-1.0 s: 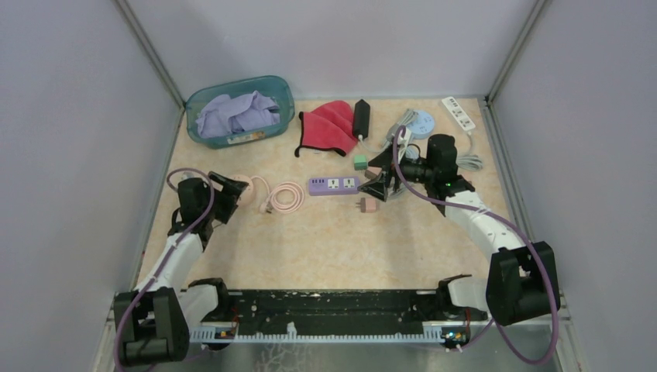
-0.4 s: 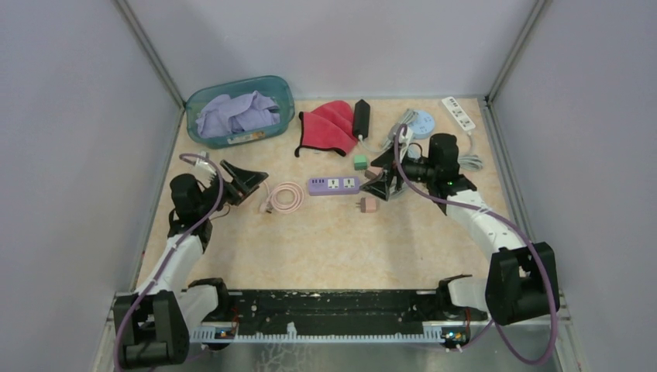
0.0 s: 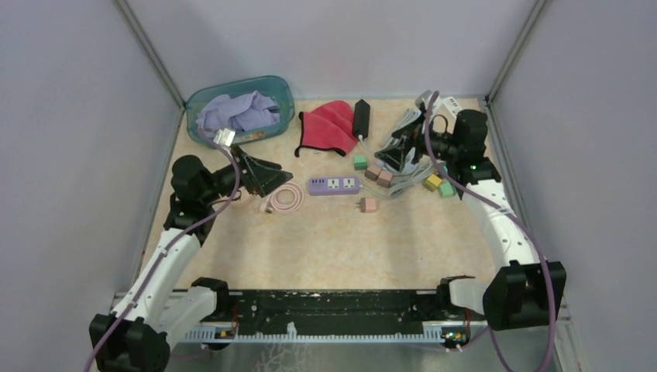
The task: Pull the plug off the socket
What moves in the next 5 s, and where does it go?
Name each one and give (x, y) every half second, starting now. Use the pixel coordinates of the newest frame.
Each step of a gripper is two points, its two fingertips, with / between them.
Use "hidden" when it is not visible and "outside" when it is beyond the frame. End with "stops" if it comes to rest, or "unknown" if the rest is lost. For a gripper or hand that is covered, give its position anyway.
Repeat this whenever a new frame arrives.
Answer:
robot's left gripper: (280, 165)/(290, 173) (266, 143)/(283, 157) (262, 161)/(282, 175) (262, 158)/(280, 171) (261, 151)/(278, 165) stops
robot's right gripper: (375, 153)/(391, 134) (395, 127)/(419, 106) (412, 128)/(435, 115) (414, 131)/(437, 119) (423, 118)/(451, 102) (424, 119)/(452, 104) stops

